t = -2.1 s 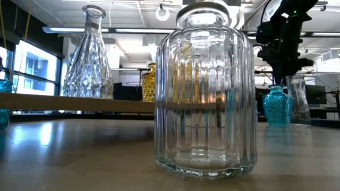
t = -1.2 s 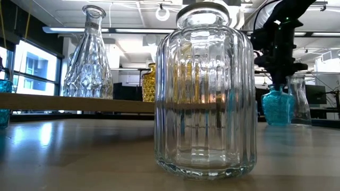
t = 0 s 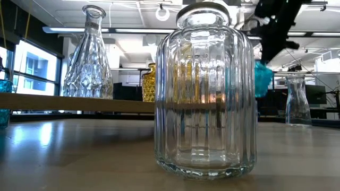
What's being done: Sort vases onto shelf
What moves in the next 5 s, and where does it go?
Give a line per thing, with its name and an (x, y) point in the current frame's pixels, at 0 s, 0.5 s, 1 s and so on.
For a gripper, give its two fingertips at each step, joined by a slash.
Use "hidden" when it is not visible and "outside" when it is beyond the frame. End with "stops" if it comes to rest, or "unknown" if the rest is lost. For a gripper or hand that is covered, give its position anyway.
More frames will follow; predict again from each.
teal square embossed vase: (259, 76) (232, 45) (205, 14) (184, 0) hidden (137, 8) (134, 26) (132, 40) (133, 50) (132, 57) (129, 60)
robot's right gripper: (262, 62)/(262, 62) (244, 19)/(244, 19) outside outside outside outside (144, 12)/(144, 13) (142, 20)/(142, 21) (143, 28)/(143, 29) (139, 40)/(139, 40) (138, 42)/(138, 42)

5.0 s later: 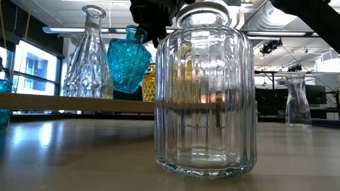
teal square embossed vase: (129, 60) (128, 62) (126, 64) (125, 66) (125, 69) (125, 70) stops
clear ribbed bottle vase: (84, 67) (83, 67) (81, 67) (77, 67) (72, 66) stops
robot's left gripper: outside outside outside outside outside outside outside outside outside outside (118, 3)/outside
robot's right gripper: (138, 42)/(138, 42) (138, 45)/(138, 45) (133, 43)/(133, 44) (133, 46)/(133, 46) (130, 50)/(130, 51) (131, 52)/(132, 52) (131, 51)/(133, 53) (126, 48)/(130, 52) (124, 28)/(127, 34) (164, 35)/(165, 36) (173, 41)/(174, 42)

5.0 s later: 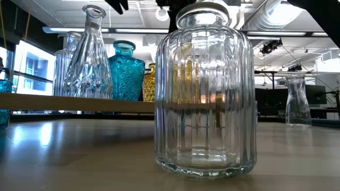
robot's left gripper: (118, 3)/outside outside outside (159, 8)/(164, 4) (163, 13)/(168, 8) (172, 2)/outside (161, 9)/(166, 6) (128, 3)/(133, 0) outside outside outside
robot's right gripper: (173, 41)/(174, 42) (174, 41)/(175, 42) (194, 23)/(195, 24) (201, 18)/(203, 19) (207, 26)/(209, 27) (191, 14)/(192, 17) (168, 9)/(169, 13) (207, 1)/(209, 2) (196, 32)/(197, 34) (196, 54)/(197, 57) (184, 50)/(185, 53)

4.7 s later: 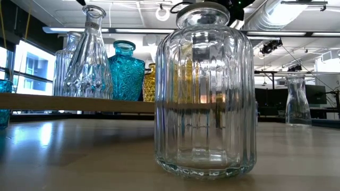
robot's left gripper: outside outside outside outside outside (3, 26)/(17, 19) outside outside outside outside outside
robot's right gripper: (190, 50)/(191, 53) (183, 55)/(184, 58) (182, 51)/(183, 55) (187, 41)/(187, 46) (191, 37)/(190, 41) (196, 27)/(195, 32) (200, 18)/(199, 23) stops

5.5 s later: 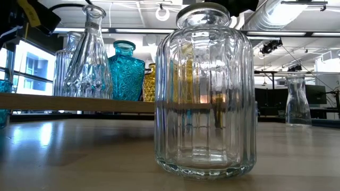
teal round diamond-pattern vase: (1, 101) (0, 100) (0, 99) (2, 88) (5, 69) (8, 50) (10, 21) (11, 0) hidden hidden (161, 6)
robot's right gripper: (200, 18)/(200, 23) (200, 19)/(200, 23) (200, 19)/(200, 23) (200, 19)/(200, 23) (200, 19)/(200, 24) (199, 18)/(199, 23) (199, 18)/(199, 23) (199, 19)/(199, 23) (199, 19)/(199, 23) (200, 20)/(199, 24) (202, 26)/(202, 30)

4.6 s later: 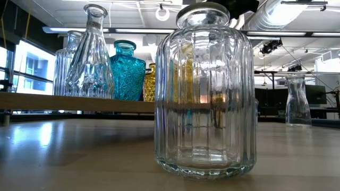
teal round diamond-pattern vase: hidden (161, 6) (157, 28) (153, 29) (152, 38) (153, 51) (153, 60) (154, 66) (154, 67) (152, 68) (150, 69)
robot's left gripper: outside outside outside outside (150, 4)/(150, 2) (150, 15)/(150, 14) (151, 19)/(151, 18) (151, 26)/(151, 25) (150, 25)/(150, 24) (150, 25)/(149, 20) (151, 28)/(150, 21)
robot's right gripper: (200, 22)/(200, 26) (202, 26)/(202, 30) (204, 30)/(205, 34) stops

